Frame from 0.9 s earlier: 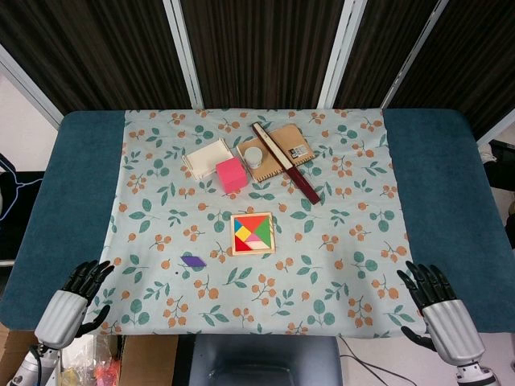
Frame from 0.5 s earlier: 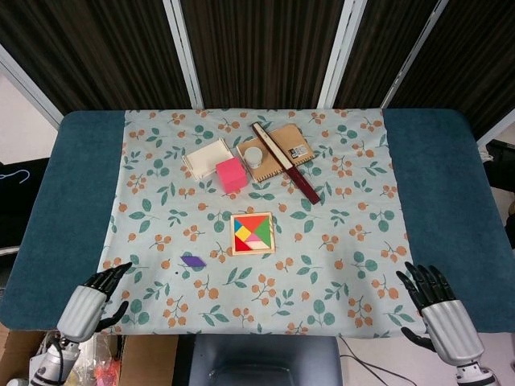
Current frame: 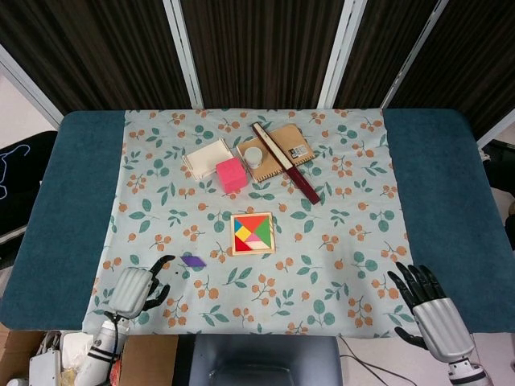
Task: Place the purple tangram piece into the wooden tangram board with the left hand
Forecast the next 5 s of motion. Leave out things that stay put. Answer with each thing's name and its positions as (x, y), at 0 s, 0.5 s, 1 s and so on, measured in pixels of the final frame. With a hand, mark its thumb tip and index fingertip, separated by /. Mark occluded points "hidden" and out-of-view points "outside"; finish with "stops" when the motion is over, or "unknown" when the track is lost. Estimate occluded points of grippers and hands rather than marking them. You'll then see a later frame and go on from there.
purple parallelogram tangram piece: (193, 261) (193, 261) (193, 261) (193, 261) (198, 260) (216, 251) (246, 244) (263, 244) stops
left robot hand: (168, 285)/(175, 257) (190, 273)/(195, 250) (189, 268)/(192, 254) (189, 266)/(192, 255) (194, 265)/(196, 255) (212, 257)/(213, 246) (242, 249)/(243, 238) (260, 249)/(261, 238) (261, 249)/(262, 237) (261, 249)/(262, 228) (270, 261)/(274, 236)
right robot hand: (395, 328)/(388, 272) (397, 328)/(391, 272) (398, 328)/(393, 271) (399, 327)/(394, 271) (398, 328)/(393, 271) (397, 329)/(392, 272) (401, 327)/(396, 269) (406, 325)/(403, 266) (410, 325)/(409, 265) stops

